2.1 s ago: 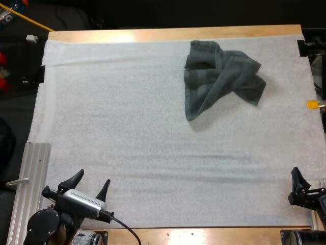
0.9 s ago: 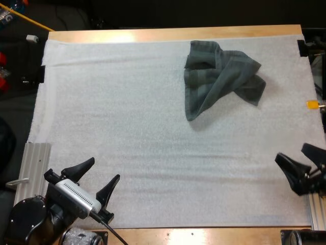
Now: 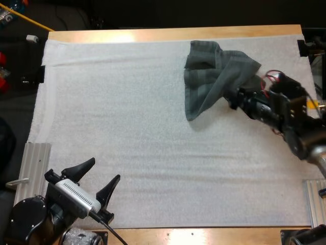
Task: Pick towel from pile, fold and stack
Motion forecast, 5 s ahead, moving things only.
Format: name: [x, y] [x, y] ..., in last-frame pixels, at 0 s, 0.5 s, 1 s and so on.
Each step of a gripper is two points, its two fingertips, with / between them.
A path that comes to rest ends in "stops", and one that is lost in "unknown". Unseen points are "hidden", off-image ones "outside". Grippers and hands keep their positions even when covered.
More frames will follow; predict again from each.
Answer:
dark gray towel: [218, 82] [218, 82] [216, 81] [222, 79] [228, 77] [228, 89] [195, 124] [166, 151] [168, 151] stops
robot's left gripper: [94, 164]/[116, 177] [96, 165]/[117, 178] [96, 165]/[117, 178] [96, 165]/[117, 178] [96, 165]/[117, 178] [96, 165]/[117, 178] [96, 165]/[117, 178] [98, 166]/[119, 180] [99, 168]/[119, 182] [100, 191]/[120, 202] [100, 193]/[120, 203]
robot's right gripper: [226, 92]/[249, 92] [212, 86]/[232, 93] [204, 77]/[220, 85] [214, 88]/[214, 88] [227, 59]/[227, 59] [238, 69]/[238, 69] [192, 104]/[193, 104] [161, 131]/[183, 115] [177, 135]/[198, 119] [167, 168]/[187, 154] [163, 181]/[179, 172]

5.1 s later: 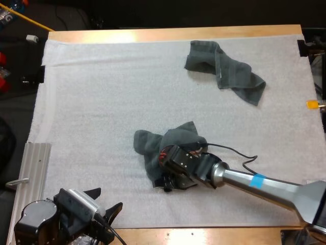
dark gray towel: [169, 151] [169, 151] [171, 153] [174, 156] [176, 158] [176, 158] [181, 162] [188, 170] [196, 177] stops
robot's left gripper: [100, 194]/[120, 205] [102, 197]/[121, 209] [103, 198]/[122, 209] [114, 191]/[131, 203] [118, 189]/[135, 201] [118, 189]/[135, 201] [118, 190]/[135, 202] [119, 187]/[136, 199] [130, 180]/[146, 193] [146, 171]/[162, 180] [153, 172]/[169, 180]
robot's right gripper: [163, 182]/[179, 173] [166, 175]/[169, 174] [197, 184]/[197, 184] [230, 195]/[230, 195] [202, 199]/[215, 193] [194, 197]/[210, 193] [197, 195]/[198, 194] [226, 202]/[228, 201] [246, 205]/[247, 204] stops

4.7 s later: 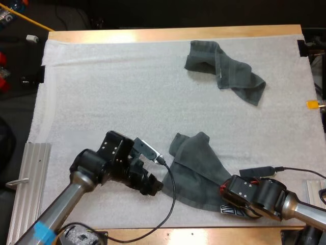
dark gray towel: [196, 177] [196, 177] [196, 177] [196, 177] [193, 171] [190, 165] [186, 174] [184, 170] [182, 178] [186, 174] [191, 159]
robot's left gripper: [150, 173]/[166, 181] [155, 170]/[170, 178] [167, 180]/[181, 188] [169, 184]/[177, 188] [170, 184]/[171, 185] [167, 164]/[168, 164] [149, 164]/[150, 165] [137, 167]/[138, 168] [142, 168]/[143, 169] [148, 167]/[149, 168] [156, 136]/[156, 137]
robot's right gripper: [246, 205]/[247, 204] [243, 203]/[244, 202] [243, 203]/[244, 202] [243, 203]/[244, 202] [240, 201]/[241, 200] [227, 172]/[228, 171] [229, 164]/[231, 164] [232, 166]/[234, 165] [212, 172]/[214, 172] [219, 172]/[221, 171] [220, 135]/[222, 134]

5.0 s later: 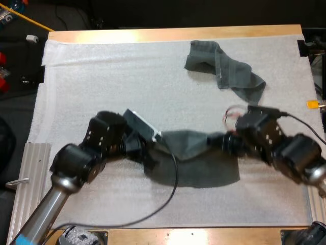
dark gray towel: [191, 159] [191, 149] [191, 145] [191, 141] [191, 138] stops
robot's left gripper: [156, 136]/[156, 137] [164, 115]/[165, 115] [163, 109]/[164, 109] [153, 101]/[163, 101] [145, 88]/[160, 88] [130, 117]/[149, 121] [129, 155]/[149, 162] [131, 167]/[151, 173] [132, 166]/[151, 172] [131, 166]/[151, 172] [144, 156]/[162, 163]
robot's right gripper: [220, 135]/[222, 134] [222, 112]/[224, 112] [224, 103]/[225, 104] [215, 85]/[228, 89] [214, 77]/[229, 77] [235, 108]/[252, 105] [254, 147]/[273, 144] [246, 170]/[263, 169] [233, 171]/[249, 171] [234, 170]/[236, 170] [237, 167]/[238, 167]

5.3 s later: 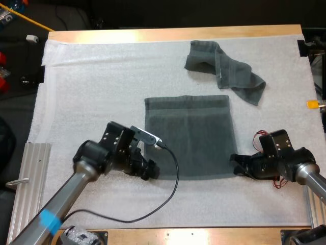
dark gray towel: [191, 138] [191, 138] [191, 138] [192, 147] [192, 158] [191, 155] [191, 149] [191, 145] stops
robot's left gripper: [144, 159]/[163, 164] [147, 165]/[165, 169] [155, 168]/[164, 170] [157, 175]/[157, 175] [155, 191]/[155, 191] [155, 155]/[155, 155] [155, 141]/[155, 141] [150, 136]/[153, 135] [153, 123]/[166, 121] [143, 116]/[158, 118] [130, 144]/[145, 148]
robot's right gripper: [238, 169]/[239, 169] [238, 169]/[239, 169] [239, 168]/[239, 169] [238, 171]/[238, 171] [239, 190]/[239, 190] [226, 154]/[227, 155] [233, 135]/[234, 136] [237, 127]/[237, 127] [225, 106]/[239, 113] [225, 116]/[242, 117] [240, 140]/[261, 137]

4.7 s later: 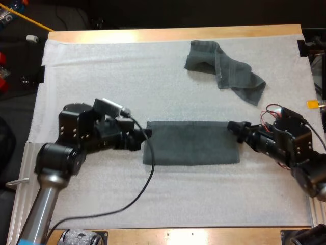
dark gray towel: [192, 143] [192, 143] [192, 143] [192, 143] [191, 143] [191, 143] [208, 146] [229, 149] [213, 149] [210, 149] [208, 150]
robot's left gripper: [138, 123]/[153, 127] [125, 153]/[142, 158] [124, 155]/[141, 158] [124, 160]/[140, 160] [121, 172]/[138, 170] [121, 172]/[138, 170] [121, 172]/[138, 170] [121, 171]/[138, 170] [121, 172]/[138, 171] [120, 175]/[137, 175] [120, 175]/[137, 175]
robot's right gripper: [230, 125]/[249, 124] [245, 147]/[267, 143] [260, 134]/[282, 133] [255, 134]/[271, 134] [237, 140]/[252, 141] [215, 139]/[228, 139] [246, 146]/[247, 146] [257, 142]/[258, 142] [206, 143]/[207, 143] [194, 145]/[205, 145] [176, 152]/[193, 150]

